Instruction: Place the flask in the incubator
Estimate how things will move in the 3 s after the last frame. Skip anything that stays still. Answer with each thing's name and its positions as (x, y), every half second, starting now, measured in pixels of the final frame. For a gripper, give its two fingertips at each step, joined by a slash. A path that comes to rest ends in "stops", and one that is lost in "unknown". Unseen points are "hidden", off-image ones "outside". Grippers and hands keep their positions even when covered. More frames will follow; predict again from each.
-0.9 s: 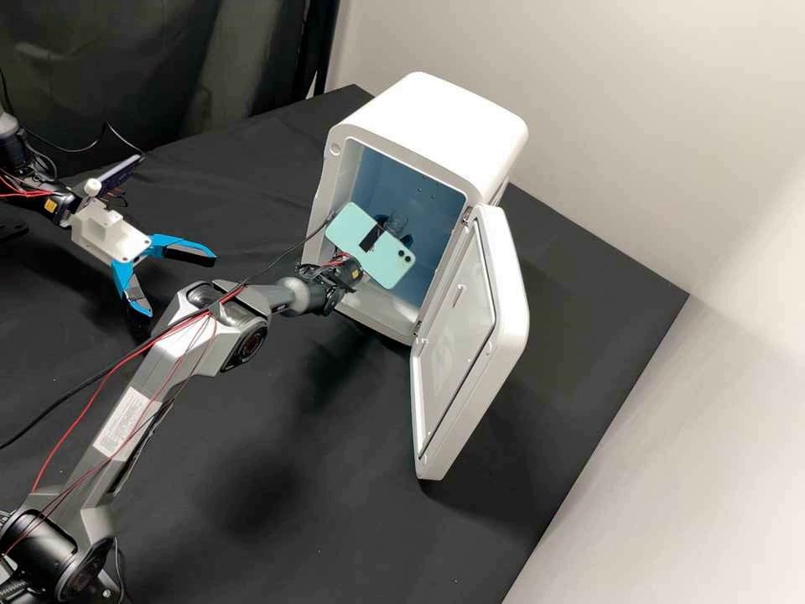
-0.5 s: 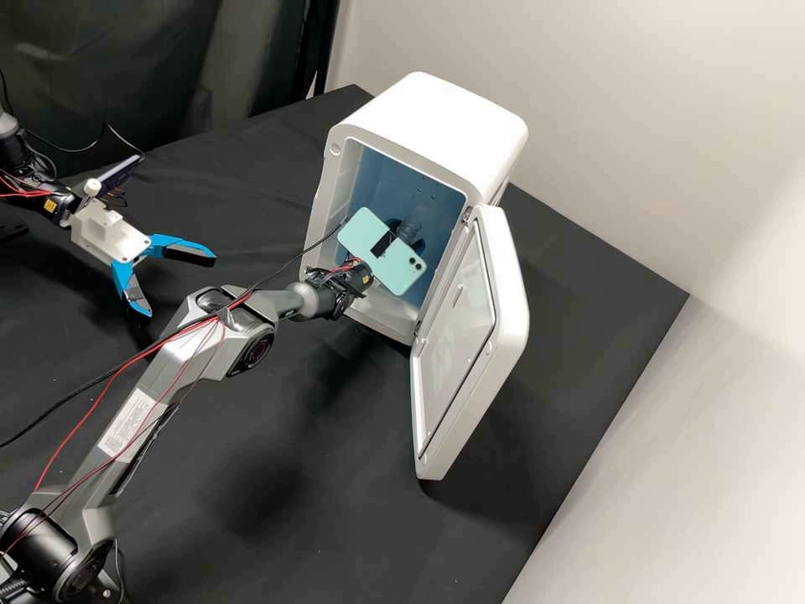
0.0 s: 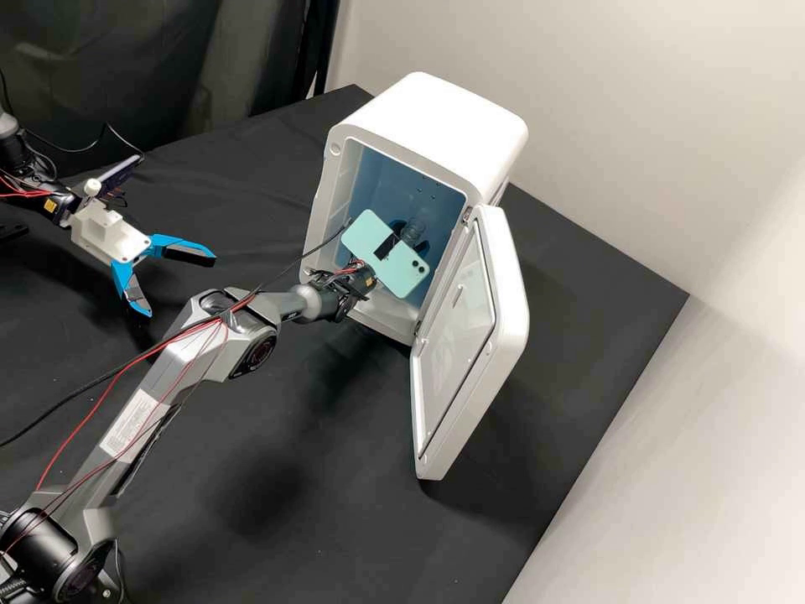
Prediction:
robot's left gripper: (144, 308)/(207, 254) (144, 308)/(207, 254) (171, 290)/(215, 234) stops
robot's right gripper: (418, 264) (420, 266) (419, 267) (422, 275) (412, 292) stops

